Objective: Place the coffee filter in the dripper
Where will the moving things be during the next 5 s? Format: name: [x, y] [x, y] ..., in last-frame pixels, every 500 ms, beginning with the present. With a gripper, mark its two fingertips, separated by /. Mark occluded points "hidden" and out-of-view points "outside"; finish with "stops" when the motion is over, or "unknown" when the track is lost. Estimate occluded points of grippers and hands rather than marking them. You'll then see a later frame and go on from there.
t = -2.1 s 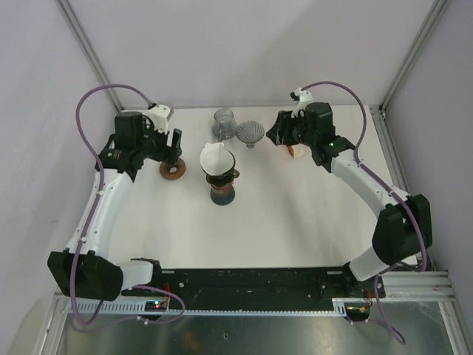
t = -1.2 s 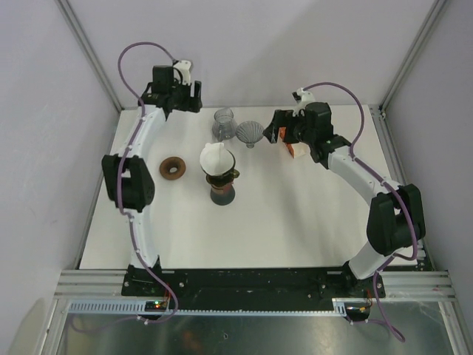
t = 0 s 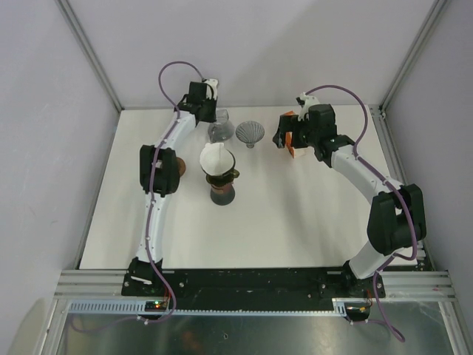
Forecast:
glass carafe: [220, 126] [217, 127] [205, 109] [212, 95] [241, 97] [264, 149] [271, 206] [275, 219] stops
robot's left gripper: [213, 118]/[215, 118] [211, 118]/[211, 118] [195, 98]/[195, 98] [198, 82]/[198, 82] [228, 79]/[228, 79] [286, 161]/[286, 161] [280, 203]/[280, 203] [280, 204]/[280, 204] [279, 193]/[283, 205] [283, 163]/[289, 182] [185, 96]/[208, 112]
robot's right gripper: [274, 139]/[296, 137] [277, 141]/[298, 139] [274, 139]/[296, 136] [280, 138]/[303, 134] [308, 136]/[331, 138] [321, 135]/[345, 138] [322, 140]/[347, 142] [322, 142]/[348, 144] [322, 142]/[347, 144] [321, 144]/[346, 145] [320, 147]/[345, 148]

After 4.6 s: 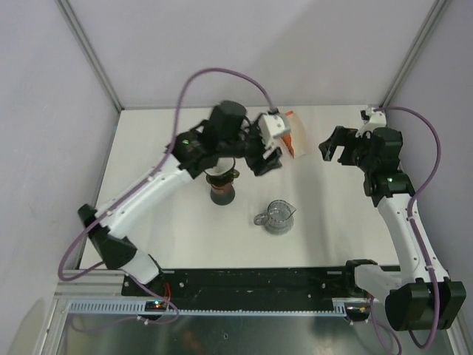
wooden ring: hidden [172, 168] [172, 168] [172, 168] [172, 167] [172, 166] [183, 129] [215, 114] [255, 135] [283, 191] [282, 204]
robot's left gripper: [273, 144]/[281, 164] [156, 105]/[181, 116] [143, 155]/[161, 158] [155, 165]/[171, 167] [162, 167]/[169, 168] [162, 165]/[168, 166] [165, 123]/[172, 124] [176, 91]/[184, 93] [255, 128]/[261, 134] [279, 180]/[282, 186] [277, 194]/[280, 200]
robot's right gripper: [321, 145]/[346, 146] [320, 147]/[345, 148] [321, 147]/[346, 147] [322, 147]/[347, 147] [322, 147]/[347, 147] [322, 148]/[347, 148] [322, 147]/[347, 147] [323, 148]/[349, 148] [326, 148]/[351, 148] stops

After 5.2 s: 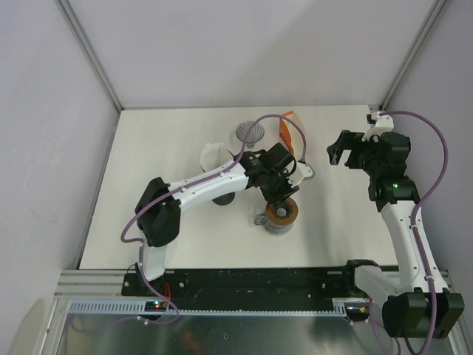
ribbed glass dripper: [250, 133] [250, 133] [250, 133] [250, 133] [250, 133] [250, 133] [249, 133] [250, 134] [261, 133] [285, 148] [285, 187]
robot's left gripper: [278, 198]/[281, 205] [276, 198]/[279, 204] [275, 193]/[280, 206] [276, 170]/[284, 190] [204, 113]/[223, 128] [162, 124]/[183, 131] [162, 123]/[183, 130] [162, 123]/[183, 129] [165, 125]/[185, 132] [169, 125]/[189, 133] [173, 127]/[192, 135]
robot's right gripper: [329, 148]/[355, 149] [328, 150]/[354, 151] [328, 150]/[354, 151] [327, 145]/[351, 147] [284, 128]/[306, 126] [253, 126]/[271, 122] [257, 135]/[269, 132] [259, 131]/[259, 131] [270, 124]/[271, 124] [293, 148]/[293, 148] [291, 194]/[291, 194]

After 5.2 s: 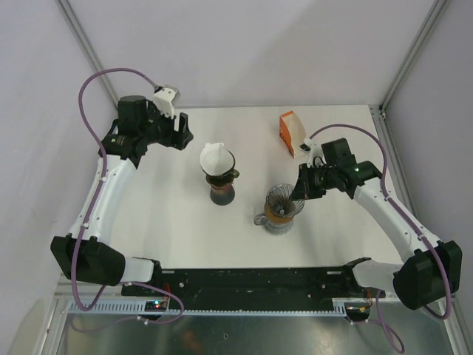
robot's left gripper: [173, 128]/[192, 136] [175, 129]/[193, 136] [217, 132]/[232, 145] [266, 175]/[277, 187] [267, 186]/[274, 193] [272, 195]/[273, 195] [273, 195]/[273, 195] [274, 196]/[274, 196] [274, 192]/[274, 192] [271, 191]/[275, 195] [269, 184]/[276, 192]
robot's right gripper: [291, 198]/[291, 198] [291, 190]/[292, 190] [291, 197]/[291, 197] [287, 197]/[288, 197] [289, 197]/[289, 197] [289, 197]/[289, 197] [288, 199]/[288, 198] [288, 199]/[288, 199] [288, 197]/[288, 197] [286, 197]/[291, 196] [284, 190]/[291, 189]

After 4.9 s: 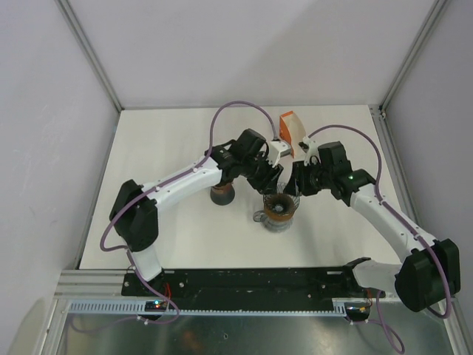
white paper coffee filter: [297, 135] [297, 135] [297, 135] [297, 135] [297, 135] [298, 135] [297, 131] [300, 129] [292, 166] [286, 187] [288, 194]
robot's left gripper: [270, 185]/[276, 193] [264, 171]/[275, 183] [242, 132]/[257, 147] [193, 112]/[216, 123] [187, 115]/[210, 124] [188, 116]/[211, 125] [189, 116]/[212, 126] [193, 120]/[214, 131] [200, 123]/[220, 135] [208, 125]/[227, 139] [209, 125]/[228, 140]
robot's right gripper: [284, 191]/[291, 189] [285, 176]/[299, 171] [291, 142]/[311, 131] [298, 128]/[307, 125] [295, 129]/[300, 128] [295, 132]/[297, 132] [297, 127]/[297, 127] [308, 115]/[308, 115] [295, 160]/[295, 160] [287, 178]/[287, 178] [290, 182]/[290, 182]

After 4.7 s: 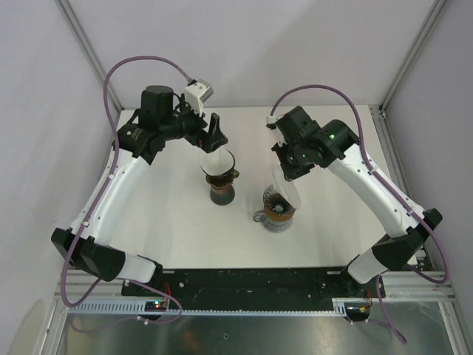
white paper coffee filter: [286, 187] [289, 197] [288, 200] [285, 198] [287, 198] [285, 199] stops
robot's right gripper: [287, 177]/[287, 177] [291, 190]/[291, 190] [285, 196]/[288, 194] [282, 186]/[293, 180] [283, 178]/[290, 174] [292, 195]/[292, 195] [281, 202]/[281, 202] [278, 208]/[278, 208] [277, 208]/[277, 208] [280, 202]/[280, 202] [281, 203]/[281, 203]

